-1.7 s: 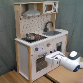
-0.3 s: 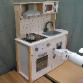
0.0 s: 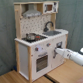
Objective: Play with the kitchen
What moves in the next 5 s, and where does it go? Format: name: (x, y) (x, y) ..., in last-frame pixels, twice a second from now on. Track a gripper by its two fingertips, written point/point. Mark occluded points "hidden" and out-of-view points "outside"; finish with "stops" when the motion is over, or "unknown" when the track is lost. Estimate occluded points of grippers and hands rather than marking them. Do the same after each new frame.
gripper: (56, 48)/(60, 48) (57, 47)/(61, 48) (57, 45)/(61, 47) (58, 44)/(61, 47) (57, 44)/(60, 47) (56, 43)/(59, 47) (54, 43)/(57, 47) (52, 43)/(55, 46) (50, 44)/(53, 48) (47, 43)/(51, 47) (47, 43)/(50, 47)

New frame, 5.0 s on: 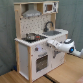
gripper: (47, 43)/(50, 47) (48, 45)/(48, 45) (48, 45)/(48, 45) (48, 45)/(48, 45) (48, 45)/(48, 45) (48, 45)/(48, 45) (48, 45)/(48, 45) (48, 45)/(48, 45) (45, 46)/(50, 43) (45, 45)/(50, 43) (45, 45)/(50, 44)

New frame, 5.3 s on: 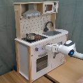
gripper: (46, 45)/(51, 44) (47, 46)/(52, 45) (50, 46)/(55, 45) (51, 46)/(57, 44) (52, 43)/(58, 41) (55, 39)/(60, 38) (58, 37)/(63, 35) (61, 34)/(66, 32) (63, 30)/(68, 28) (64, 25)/(70, 24) (66, 21)/(71, 20)

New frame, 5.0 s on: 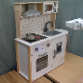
gripper: (66, 21)/(71, 20) (65, 19)/(71, 17) (63, 18)/(69, 16) (62, 16)/(67, 15) (60, 14)/(65, 13) (59, 11)/(64, 10) (57, 10)/(62, 9) (54, 11)/(58, 10) (51, 11)/(56, 11) (49, 11)/(54, 10) (47, 10)/(52, 9)

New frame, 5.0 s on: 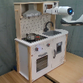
white toy microwave door: (48, 8) (48, 8) (48, 8) (48, 8) (48, 8) (48, 8) (48, 8) (49, 8) (49, 8) (50, 8) (51, 8)
gripper: (47, 10)/(52, 9) (46, 10)/(51, 10) (48, 10)/(48, 10) (47, 9)/(49, 9) (45, 10)/(50, 10) (47, 10)/(47, 10) (45, 10)/(49, 10) (44, 10)/(49, 10) (46, 10)/(46, 10) (48, 10)/(48, 10) (50, 10)/(50, 10)

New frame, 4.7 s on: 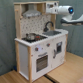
gripper: (49, 10)/(49, 10) (51, 10)/(51, 10) (51, 10)/(52, 10) (50, 8)/(54, 8) (51, 3)/(55, 3) (49, 0)/outside outside outside outside outside outside

